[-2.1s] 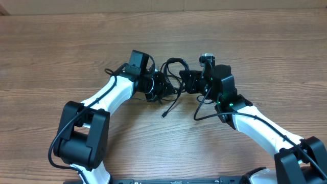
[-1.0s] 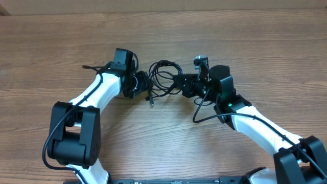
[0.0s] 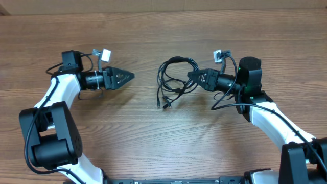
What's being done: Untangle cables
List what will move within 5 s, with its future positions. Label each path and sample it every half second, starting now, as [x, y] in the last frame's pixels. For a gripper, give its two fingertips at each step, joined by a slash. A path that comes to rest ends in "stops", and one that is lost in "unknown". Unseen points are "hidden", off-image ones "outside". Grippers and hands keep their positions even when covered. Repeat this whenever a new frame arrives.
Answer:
black cable bundle: [176, 80] [171, 92] [163, 100] [163, 99] [163, 98] [162, 95] [162, 90] [161, 84] [160, 80] stops
robot's left gripper: [130, 73]/[134, 75] [139, 74]/[143, 80] [151, 76]/[155, 84] [152, 77]/[155, 84] [157, 79]/[160, 86] [160, 83]/[161, 83] [156, 77]/[156, 77] [155, 69]/[155, 69] [155, 65]/[155, 65] [155, 62]/[155, 62] [155, 62]/[155, 62]
robot's right gripper: [189, 74]/[189, 74] [186, 84]/[186, 84] [174, 93]/[174, 93] [174, 92]/[174, 92] [175, 89]/[175, 89] [173, 89]/[177, 87] [172, 90]/[179, 90] [173, 92]/[181, 88] [173, 91]/[180, 84] [169, 94]/[174, 88] [171, 90]/[172, 89]

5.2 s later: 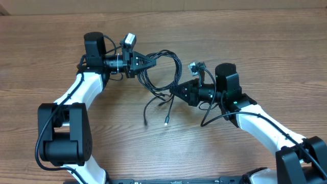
black cable bundle: [160, 78] [161, 83] [163, 84] [164, 84] [164, 86] [165, 88] [168, 90] [172, 93] [174, 94] stops
robot's left gripper: [155, 62]/[155, 62] [155, 67]/[155, 67] [156, 75]/[156, 75] [164, 80]/[164, 80] [165, 80]/[165, 80] [164, 79]/[164, 79] [165, 79]/[165, 79] [170, 82]/[170, 82] [173, 84]/[173, 84] stops
robot's right gripper: [171, 90]/[171, 89] [170, 96]/[170, 96] [172, 92]/[172, 92] [174, 84]/[174, 84] [175, 76]/[179, 76] [186, 81]/[190, 80] [195, 80]/[201, 78] [196, 76]/[202, 72] stops

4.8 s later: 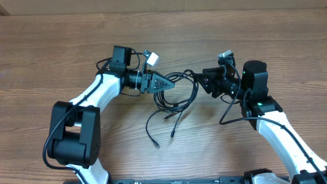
robot's left gripper: [174, 85]/[174, 85] [174, 84]/[174, 85] [174, 85]/[174, 85] [174, 84]/[174, 85] [175, 85]/[175, 85] [183, 90]/[183, 90] stops
robot's right gripper: [196, 75]/[203, 71] [187, 82]/[194, 78] [187, 86]/[192, 83] [190, 80]/[195, 79] [193, 83]/[196, 87] [197, 81]/[198, 87] [191, 85]/[193, 89] [195, 85]/[196, 88] [196, 85]/[197, 87] [196, 89]/[196, 89] [195, 89]/[195, 90]

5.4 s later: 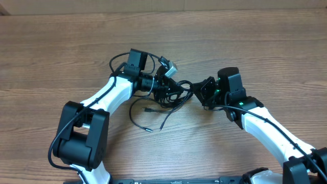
black cable bundle: [171, 99] [169, 101] [169, 102] [169, 102] [170, 99] [172, 93] [170, 90] [156, 86] [141, 84] [155, 89] [164, 94]
robot's left gripper: [183, 91]/[183, 91] [182, 86]/[185, 95] [180, 85]/[183, 94] [184, 89]/[187, 96] [186, 93]/[187, 95] [185, 92]/[185, 92] [160, 77]/[160, 77] [130, 74]/[130, 74] [123, 74]/[123, 74] [145, 77]/[145, 77] [163, 82]/[163, 82]
robot's right gripper: [191, 87]/[192, 89] [190, 90]/[190, 90] [190, 91]/[190, 91] [190, 91]/[190, 91] [190, 90]/[190, 90] [192, 92]/[192, 92] [195, 96]/[195, 96] [195, 82]/[195, 82] [213, 59]/[214, 59] [195, 80]/[202, 82] [179, 79]/[186, 83]

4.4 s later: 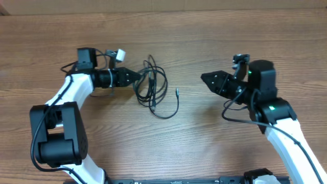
black cable bundle: [152, 88] [164, 94] [166, 95] [168, 96] [170, 98] [171, 98] [171, 98] [171, 98] [171, 98] [175, 86] [181, 98]
robot's left gripper: [141, 76]/[141, 76] [160, 81]/[160, 81] [171, 88]/[171, 88] [172, 89]/[172, 89] [172, 89]/[172, 89] [172, 89]/[172, 89] [172, 89]/[172, 89] [172, 89]/[172, 89] [171, 88]/[171, 88] [159, 73]/[159, 73] [175, 92]/[175, 92]
robot's right gripper: [202, 77]/[208, 80] [179, 79]/[187, 82] [180, 83]/[188, 88] [186, 89]/[194, 96] [185, 86]/[191, 92] [184, 89]/[187, 92] [187, 93]/[189, 95] [188, 90]/[189, 92] [190, 92]/[190, 92] [194, 83]/[194, 83] [192, 87]/[192, 87]

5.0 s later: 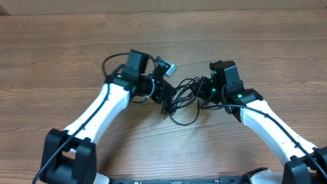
black cable bundle: [181, 98] [180, 100] [180, 100] [180, 100] [180, 99] [175, 95] [166, 87] [170, 74] [210, 66] [246, 77] [195, 93]
robot's left gripper: [175, 92]/[175, 92] [176, 90]/[182, 94] [178, 91]/[184, 95] [178, 95]/[183, 99] [178, 93]/[180, 94] [165, 84]/[165, 84] [149, 73]/[149, 73] [128, 61]/[128, 61] [124, 62]/[124, 62] [114, 64]/[121, 64] [143, 72]/[155, 81]
robot's right gripper: [192, 87]/[192, 87] [188, 90]/[188, 90] [188, 90]/[188, 90] [188, 89]/[188, 89] [188, 89]/[188, 89] [189, 90]/[189, 90] [192, 89]/[192, 89] [215, 71]/[215, 71] [256, 59]/[256, 59] [246, 60]/[246, 60] [211, 70]/[211, 70]

